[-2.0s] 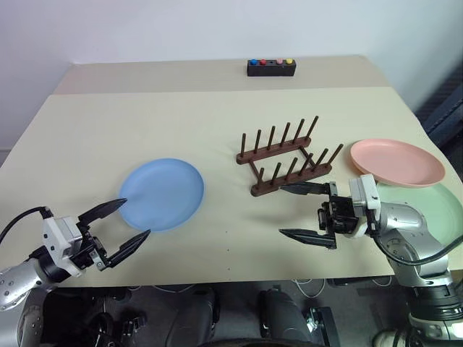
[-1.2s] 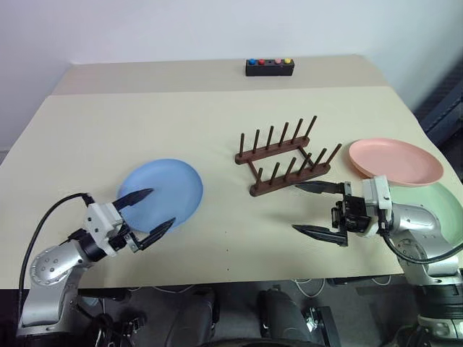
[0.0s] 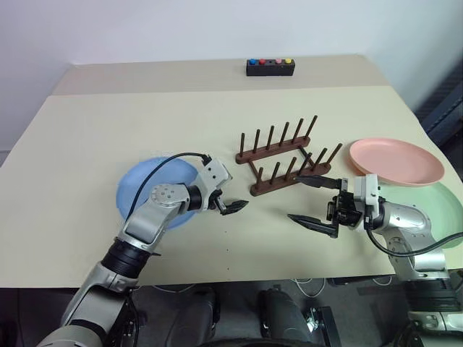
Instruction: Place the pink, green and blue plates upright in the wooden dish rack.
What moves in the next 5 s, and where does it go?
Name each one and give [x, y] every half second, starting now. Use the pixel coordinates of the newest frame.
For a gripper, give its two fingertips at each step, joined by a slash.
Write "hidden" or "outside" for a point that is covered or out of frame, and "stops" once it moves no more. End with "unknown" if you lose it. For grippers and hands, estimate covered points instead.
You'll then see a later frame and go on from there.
wooden dish rack: [285, 157] [285, 157] [284, 153] [287, 163] [290, 173] [294, 182] [289, 174] [288, 173] [288, 173] [288, 170] [282, 158]
left gripper: [231, 178]/[249, 202] [244, 176]/[262, 197] [255, 180]/[265, 191] [251, 188]/[257, 199] [249, 195]/[254, 207] [254, 202]/[258, 215] [250, 191]/[257, 208] [243, 173]/[251, 201] [251, 194]/[254, 204] [266, 199]/[267, 202] [262, 186]/[263, 189]
right gripper: [292, 179]/[287, 215] [296, 176]/[289, 213] [328, 187]/[317, 219] [355, 181]/[341, 212] [373, 185]/[356, 217] [378, 189]/[362, 221] [366, 184]/[351, 215] [347, 183]/[335, 210] [323, 206]/[320, 215] [311, 196]/[310, 199] [303, 181]/[302, 184]

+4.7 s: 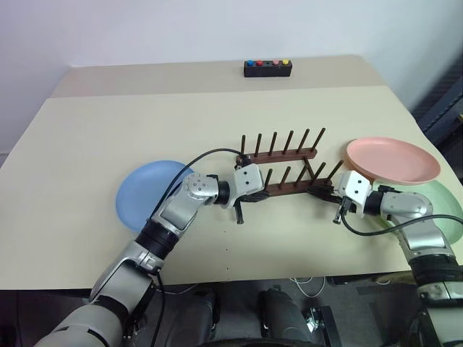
wooden dish rack: [286, 165] [279, 154] [272, 143] [265, 134] stops
pink plate: [396, 162] [394, 160] [391, 158] [389, 157] [389, 157] [389, 157] [389, 157] [389, 157] [396, 156] [375, 109] [361, 59]
green plate: [422, 213] [420, 210] [417, 208] [415, 205] [415, 205] [415, 205] [415, 205] [415, 205] [418, 201] stops
left gripper: [268, 192]/[270, 195] [257, 182]/[259, 185] [246, 171]/[248, 175] [237, 163]/[239, 166] [230, 153]/[238, 164] [222, 143]/[236, 161] [214, 142]/[229, 168] [206, 161]/[212, 192] [203, 170]/[205, 204] [207, 159]/[210, 192] [205, 155]/[209, 189]
right gripper: [307, 188]/[306, 191] [300, 176]/[299, 179] [293, 164]/[292, 167] [287, 153]/[286, 156] [310, 129]/[299, 133] [333, 104]/[312, 110] [360, 94]/[332, 106] [380, 139]/[363, 154] [390, 169]/[385, 176] [370, 121]/[367, 124] [379, 48]/[377, 47]

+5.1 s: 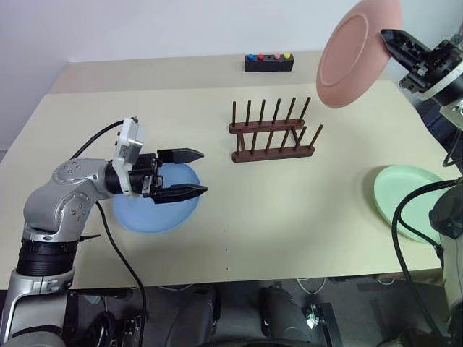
pink plate: [359, 50] [338, 72] [318, 92] [313, 100] [310, 106] [310, 106] [310, 106] [310, 106] [310, 106] [310, 106] [317, 107]
green plate: [417, 201] [417, 201] [417, 201] [417, 201] [417, 201] [419, 203] [427, 145] [407, 68] [337, 28] [294, 55] [280, 90]
left gripper: [204, 155]/[208, 189] [204, 158]/[209, 193] [205, 160]/[210, 195] [205, 163]/[210, 199] [208, 169]/[213, 205] [230, 184]/[230, 224] [230, 180]/[230, 219] [221, 169]/[224, 206] [201, 160]/[209, 196] [190, 158]/[201, 194] [190, 159]/[200, 197]
right gripper: [383, 33]/[381, 30] [358, 57]/[355, 56] [330, 81]/[327, 82] [353, 78]/[343, 88] [368, 146]/[355, 171] [395, 206]/[383, 233] [408, 161]/[401, 173] [399, 79]/[396, 80] [351, 25]/[348, 24] [311, 52]/[307, 52] [291, 89]/[287, 90]

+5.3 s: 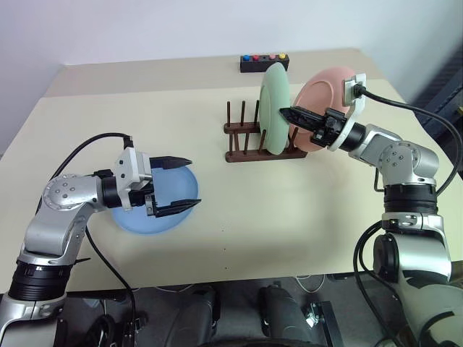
blue plate: [155, 197] [155, 197] [155, 197] [155, 197] [155, 197] [158, 168] [162, 119] [170, 76] [190, 53] [200, 51] hidden
left gripper: [192, 162]/[202, 200] [193, 159]/[203, 197] [169, 148]/[186, 178] [102, 145]/[129, 148] [123, 192]/[133, 188] [127, 175]/[129, 172] [125, 133]/[128, 129] [129, 97]/[131, 93] [154, 87]/[152, 82] [164, 85]/[162, 80] [138, 93]/[163, 92]
right gripper: [283, 108]/[279, 110] [298, 85]/[285, 99] [318, 62]/[303, 98] [278, 144]/[280, 187] [273, 143]/[274, 185] [261, 131]/[262, 174] [243, 110]/[245, 158] [224, 95]/[227, 143] [195, 99]/[206, 137] [200, 106]/[206, 114] [209, 44]/[208, 47]

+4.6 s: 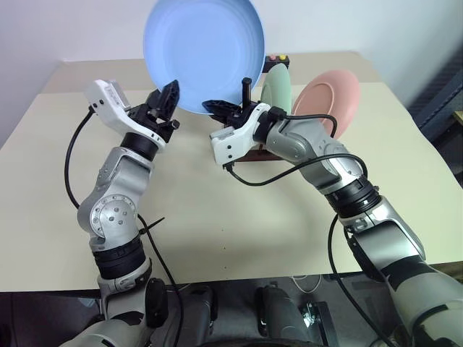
blue plate: [204, 49] hidden hidden [235, 60] [243, 78] [246, 75] [242, 71] [239, 98] [237, 112] stops
left gripper: [160, 90]/[176, 80] [133, 94]/[160, 95] [133, 112]/[161, 128] [139, 126]/[166, 155] [133, 121]/[161, 154] [135, 118]/[163, 151] [137, 115]/[165, 149] [137, 115]/[165, 149] [138, 116]/[166, 149] [139, 116]/[167, 150] [143, 117]/[170, 150]
right gripper: [202, 103]/[207, 111] [211, 30]/[208, 32] [225, 9]/[220, 8] [237, 31]/[234, 31] [243, 52]/[239, 53] [246, 48]/[243, 48] [244, 40]/[240, 40] [237, 59]/[232, 60] [242, 63]/[226, 61] [280, 44]/[256, 44] [336, 51]/[325, 58]

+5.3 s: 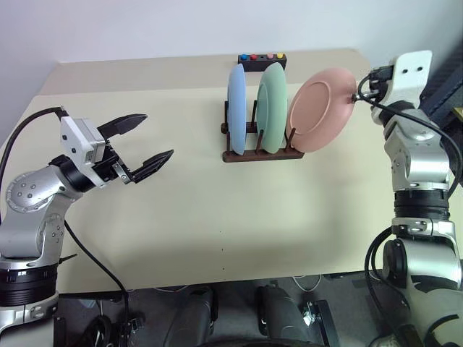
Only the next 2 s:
pink plate: [321, 111] [315, 109] [307, 108] stops
left gripper: [148, 116]/[174, 150] [150, 117]/[175, 151] [152, 117]/[177, 151] [147, 124]/[171, 148] [154, 150]/[169, 179]
right gripper: [365, 79]/[359, 82] [349, 69]/[344, 71] [352, 59]/[346, 61] [337, 61]/[316, 84] [273, 142]/[274, 187]

